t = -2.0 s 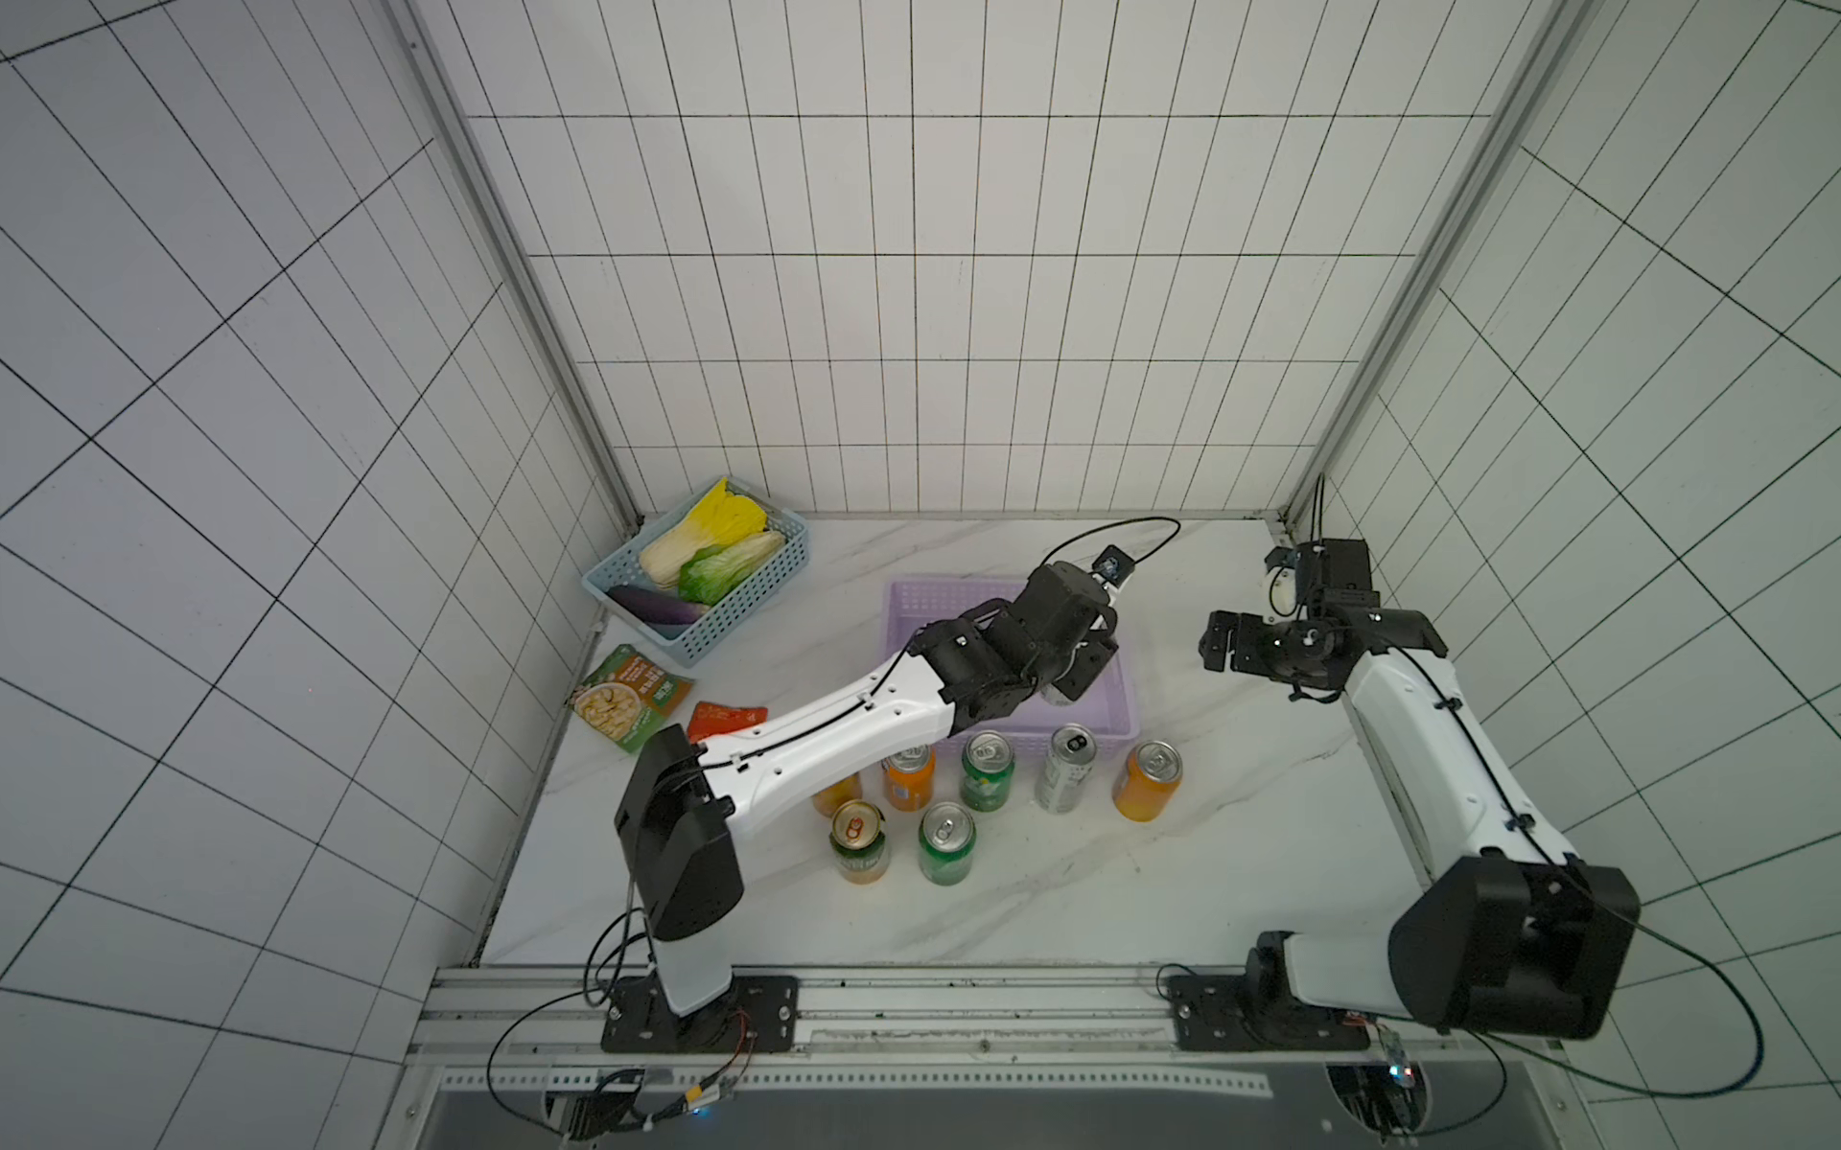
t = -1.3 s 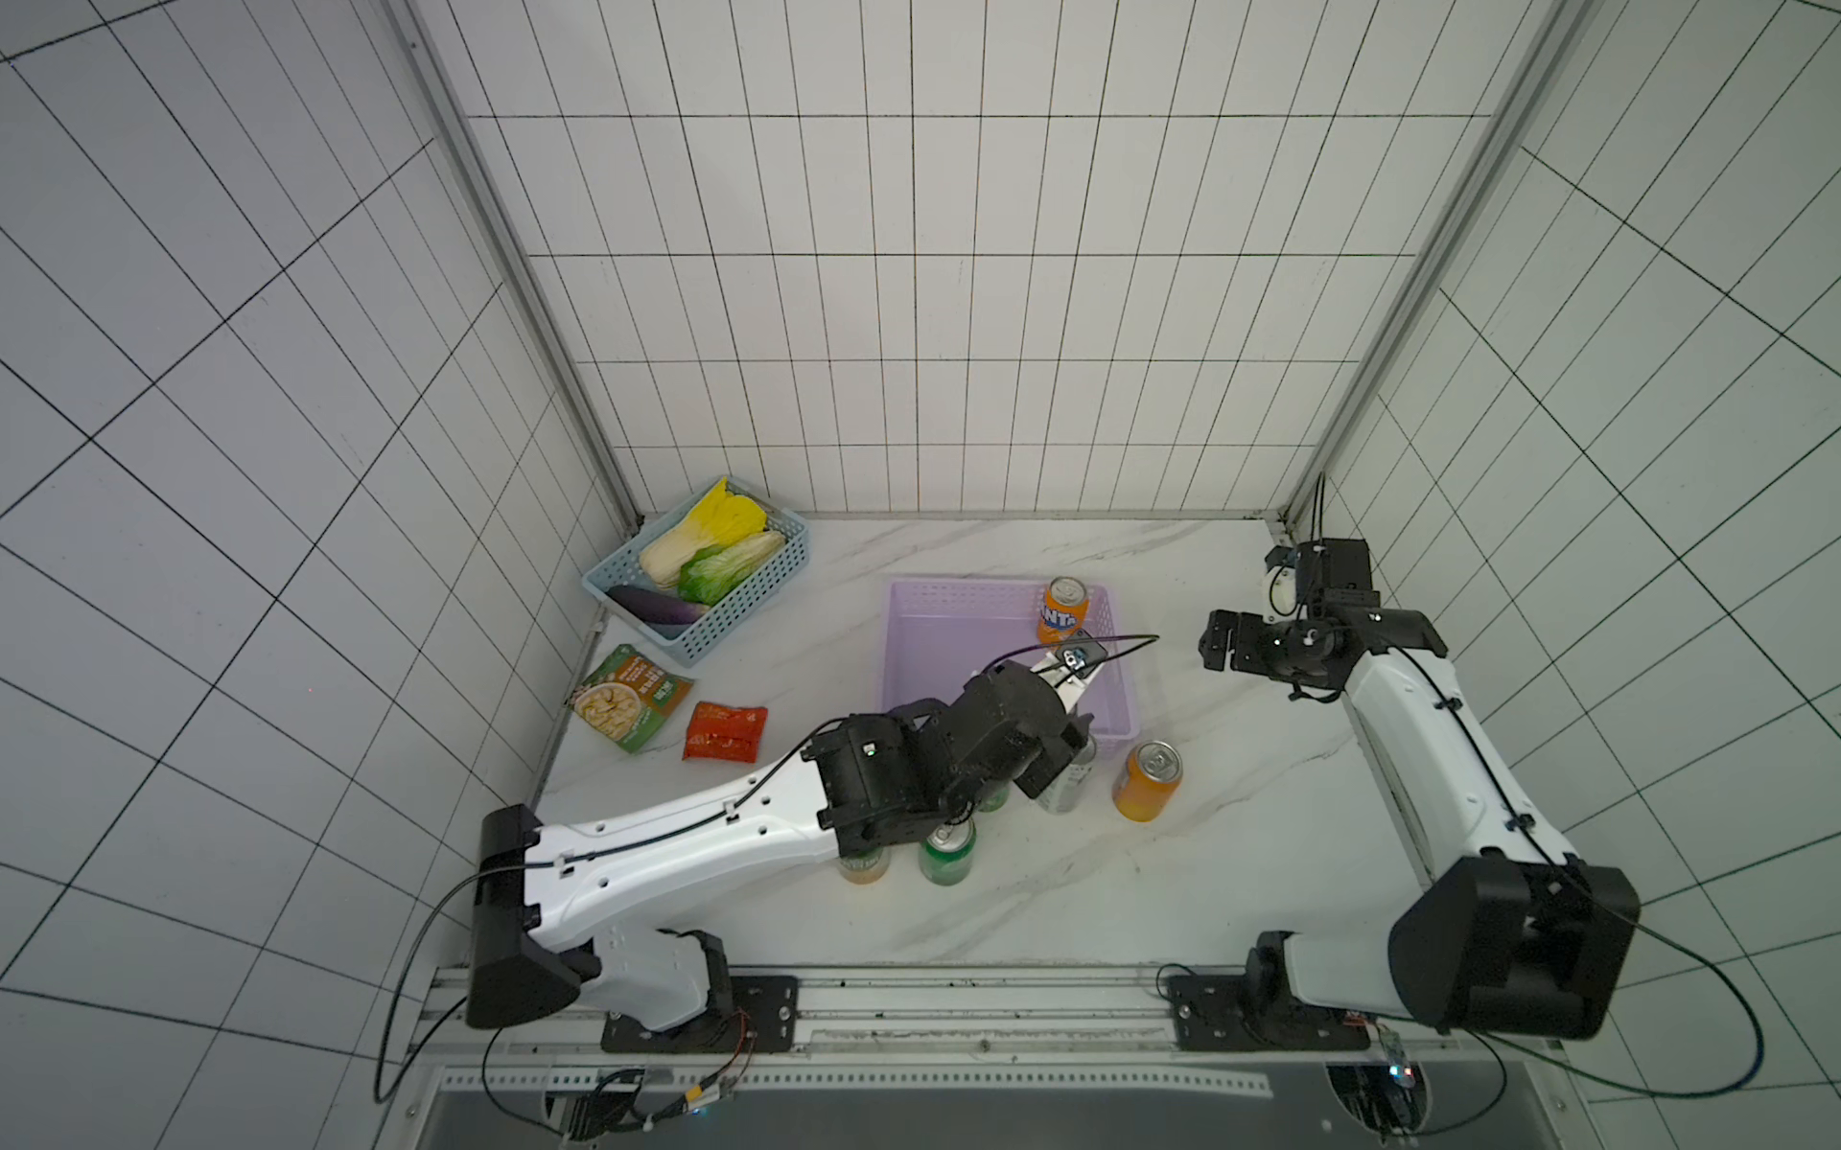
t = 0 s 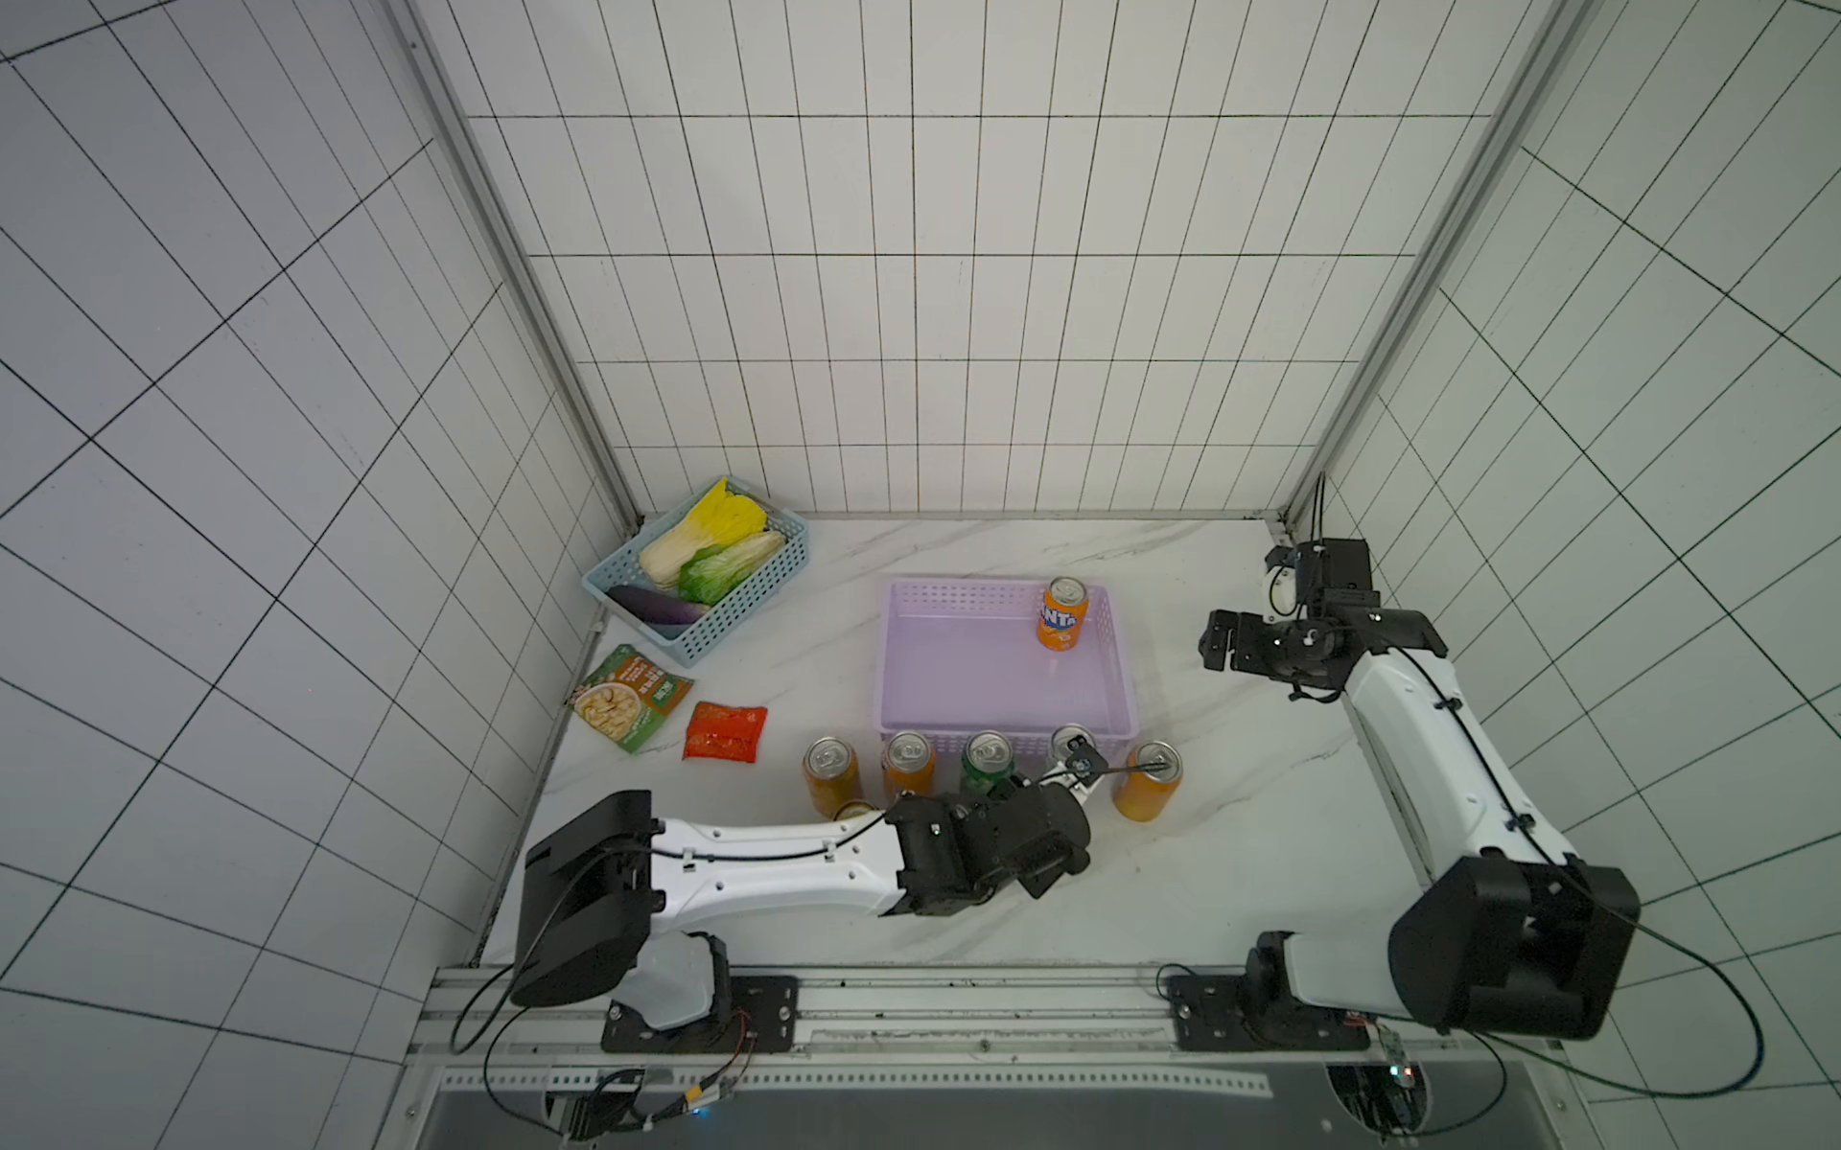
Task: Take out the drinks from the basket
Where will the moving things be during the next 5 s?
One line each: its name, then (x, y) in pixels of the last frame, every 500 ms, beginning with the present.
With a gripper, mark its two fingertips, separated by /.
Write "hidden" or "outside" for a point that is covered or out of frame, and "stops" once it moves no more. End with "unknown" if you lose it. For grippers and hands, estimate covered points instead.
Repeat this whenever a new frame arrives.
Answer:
robot's left gripper: (1041, 794)/(1074, 830) (1042, 797)/(1076, 832) (1040, 787)/(1084, 829) (1029, 764)/(1090, 820) (957, 691)/(1031, 738) (854, 642)/(932, 668) (809, 635)/(889, 653) stops
robot's right gripper: (1203, 645)/(1279, 659) (1203, 645)/(1279, 659) (1203, 645)/(1278, 659) (1202, 645)/(1277, 659) (1197, 645)/(1271, 659) (1167, 651)/(1240, 660) (1095, 617)/(1163, 616) (1043, 600)/(1106, 595) (1040, 608)/(1090, 603) (1044, 612)/(1088, 606) (1076, 580)/(1126, 573)

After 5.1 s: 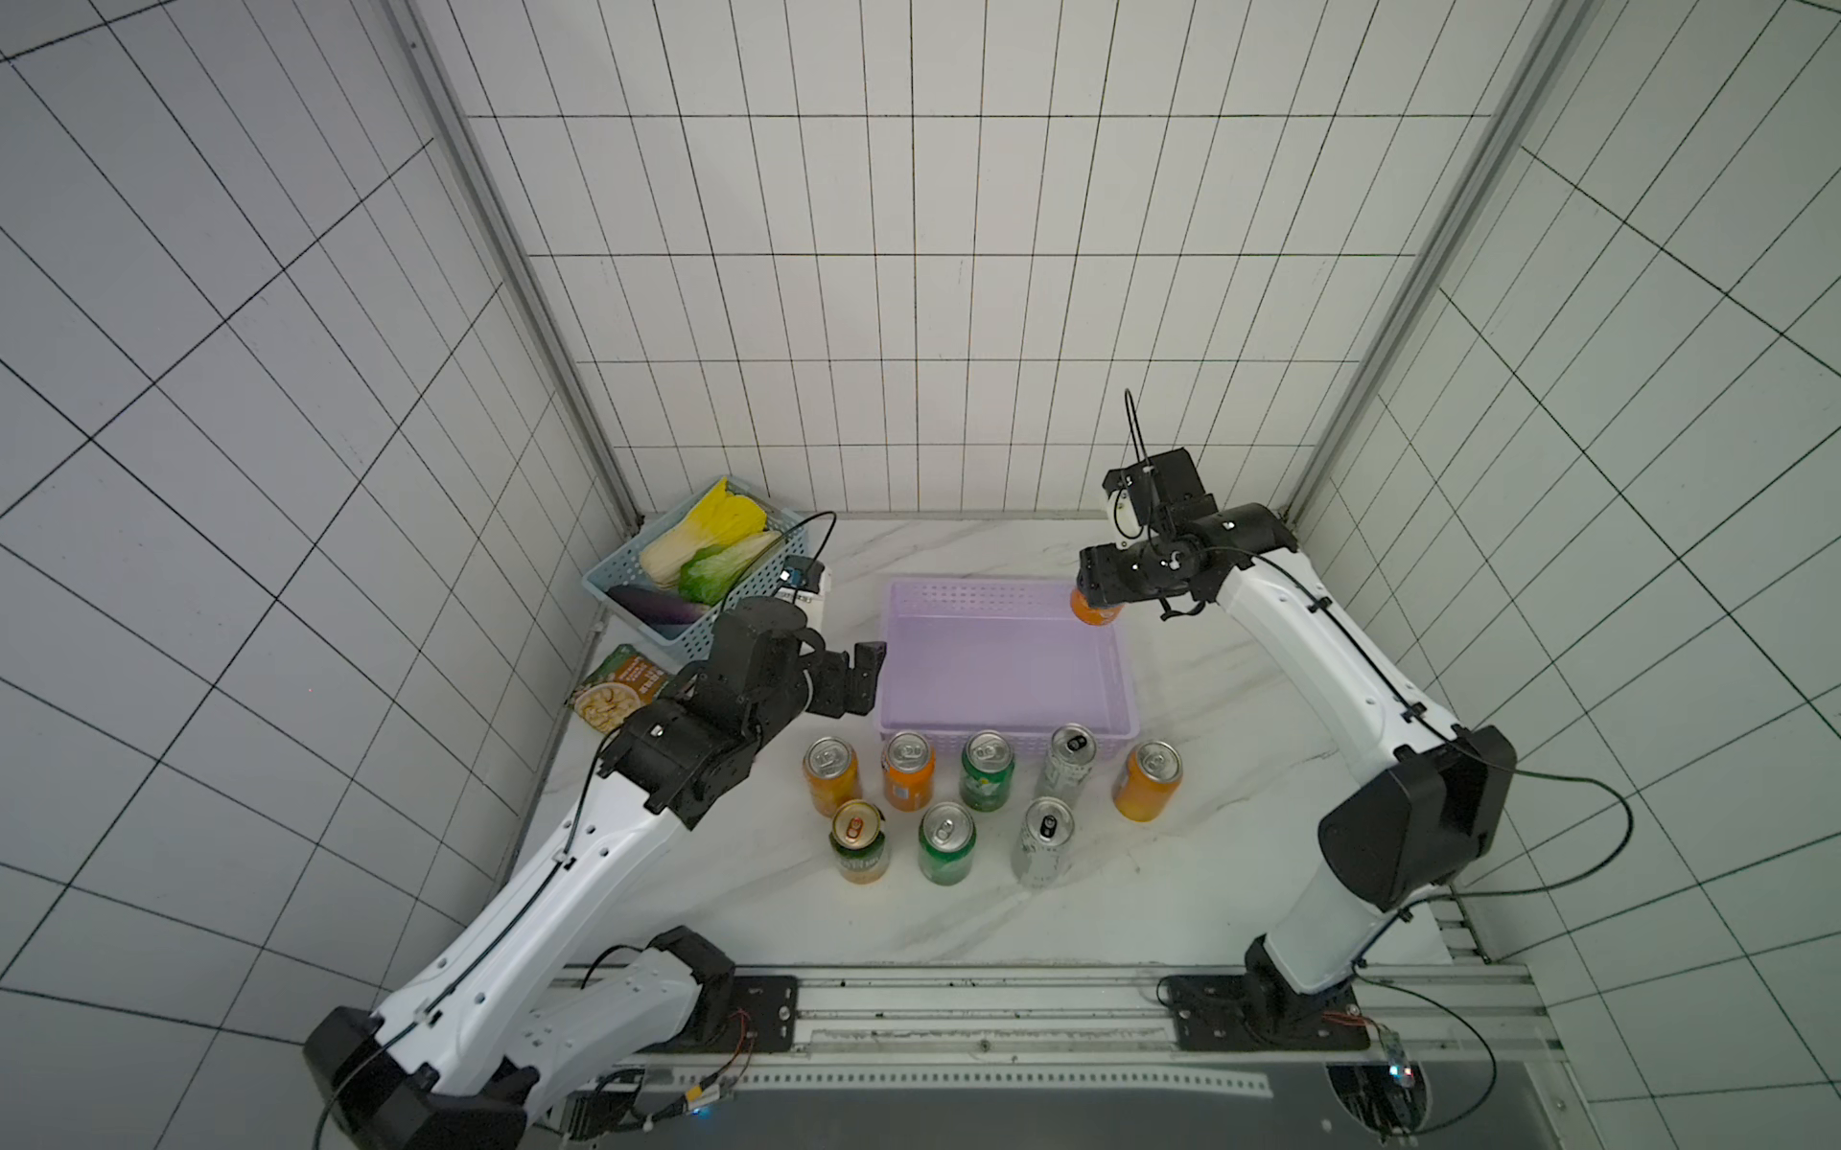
orange Fanta can: (1096, 592) (1116, 651) (1131, 742) (1136, 802) (1121, 830) (1121, 843) stops
robot's left gripper: (797, 635)/(876, 649) (797, 635)/(876, 649) (795, 634)/(874, 648) (793, 634)/(872, 647) (793, 634)/(872, 647) (793, 634)/(872, 647) (793, 634)/(871, 646) (784, 630)/(863, 640) (725, 616)/(803, 603) (693, 624)/(767, 601) (636, 659)/(704, 622)
robot's right gripper: (1082, 583)/(1133, 575) (1107, 637)/(1163, 623) (1117, 731)/(1173, 714) (1120, 794)/(1176, 780) (1100, 828)/(1154, 817) (1098, 840)/(1150, 830) (1093, 844)/(1158, 831) (1095, 777)/(1173, 762) (1175, 665)/(1258, 668) (1244, 674)/(1323, 698) (1221, 667)/(1291, 686)

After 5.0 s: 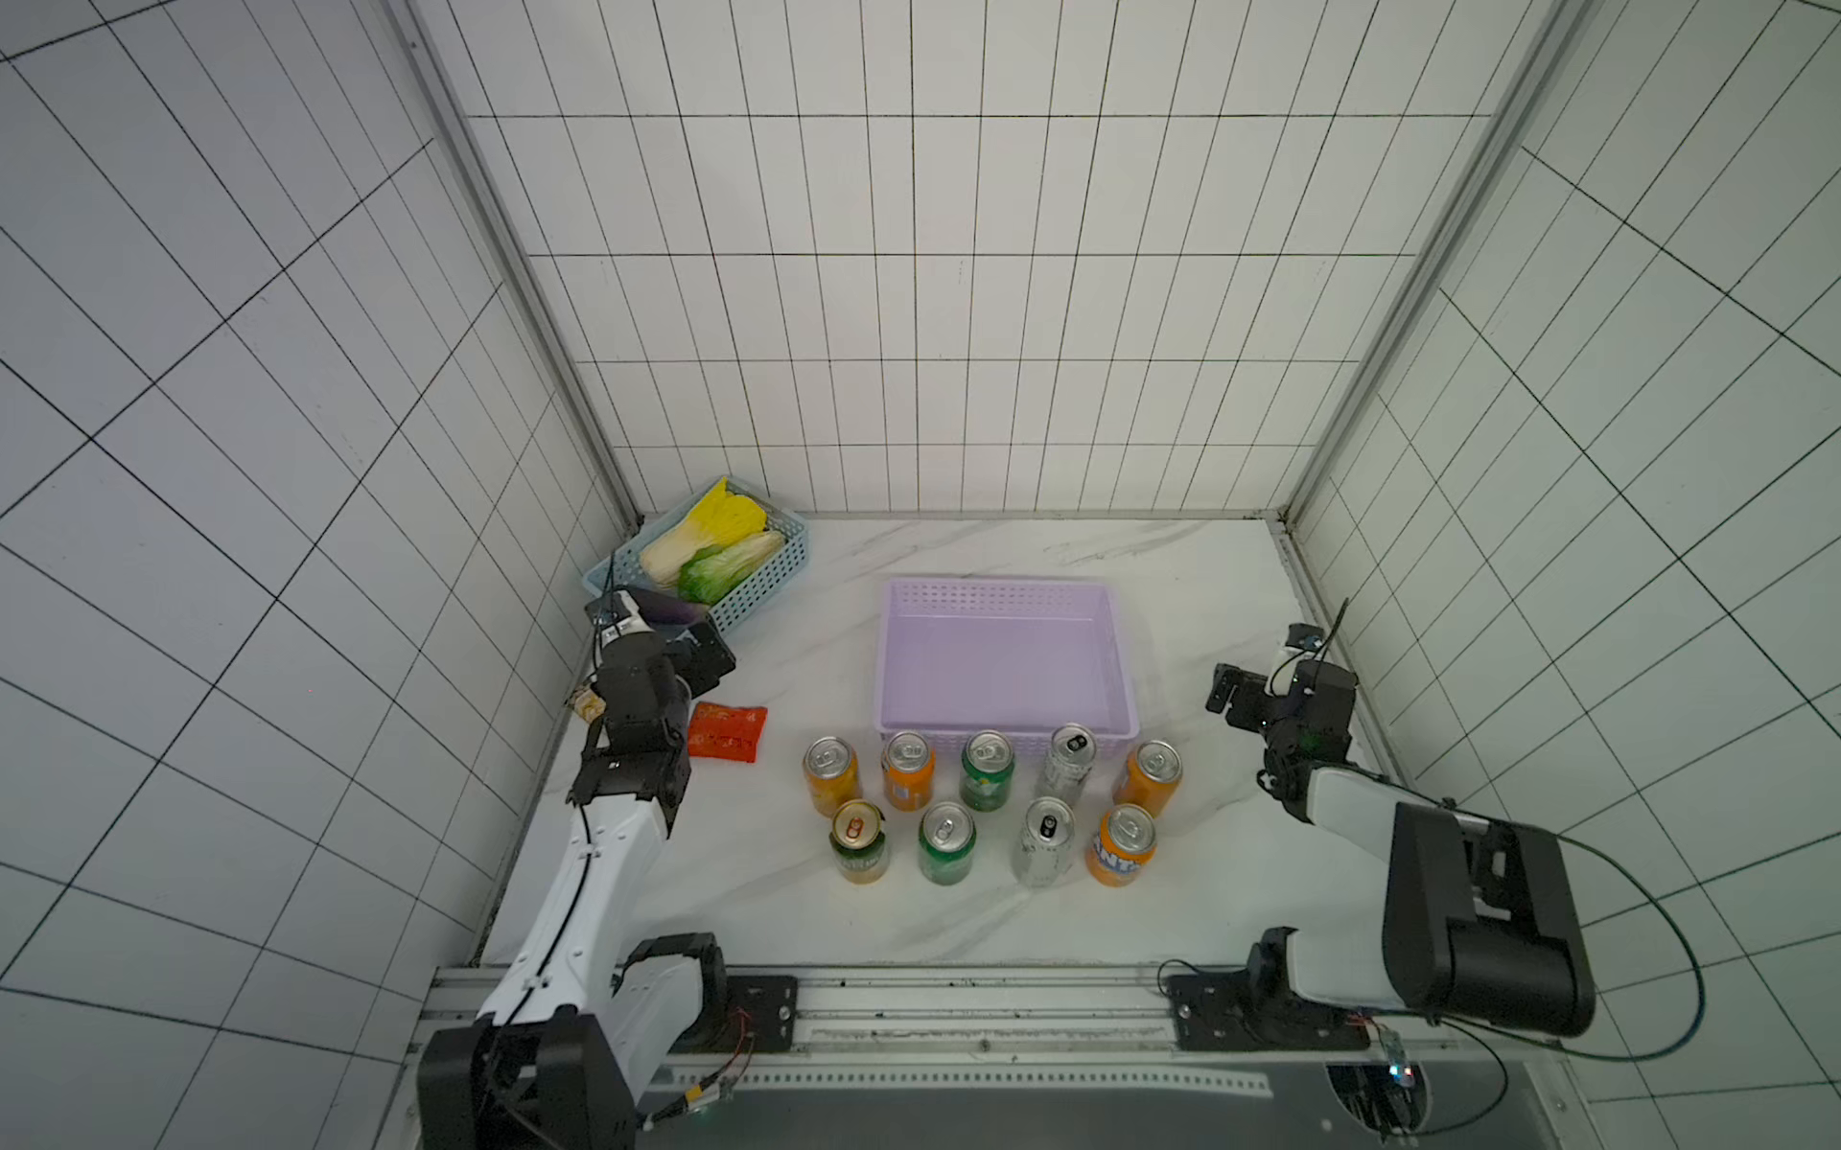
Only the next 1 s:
robot's left gripper: (636, 659)/(704, 622) (647, 672)/(712, 641) (684, 659)/(748, 643)

